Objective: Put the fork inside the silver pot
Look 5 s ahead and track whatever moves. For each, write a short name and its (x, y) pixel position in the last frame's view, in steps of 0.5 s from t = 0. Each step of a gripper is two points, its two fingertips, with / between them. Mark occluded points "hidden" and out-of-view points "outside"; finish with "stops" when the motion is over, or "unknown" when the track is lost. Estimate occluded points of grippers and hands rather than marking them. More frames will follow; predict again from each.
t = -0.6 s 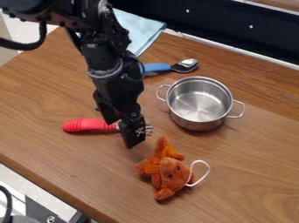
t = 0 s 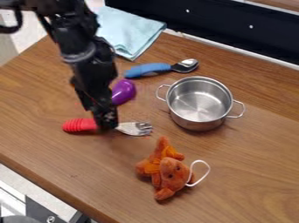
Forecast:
red-handled fork: (107, 127) (107, 127) (106, 127) (103, 121) (99, 111) (121, 101) (152, 92) (170, 94) (180, 100) (179, 104) (178, 107)
black robot gripper: (108, 127)/(88, 108) (105, 132)/(91, 116) (103, 136)/(95, 124) (99, 132)/(94, 121) (96, 121)/(91, 111) (120, 110)/(114, 101) (154, 101)/(145, 93) (171, 102)/(160, 95) (181, 108)/(169, 100) (181, 112)/(168, 103) (184, 112)/(166, 100)

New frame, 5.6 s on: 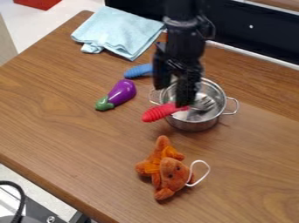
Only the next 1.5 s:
black robot gripper: (185, 105)/(161, 88) (189, 108)/(163, 89) (192, 110)/(164, 89) (195, 112)/(165, 90)

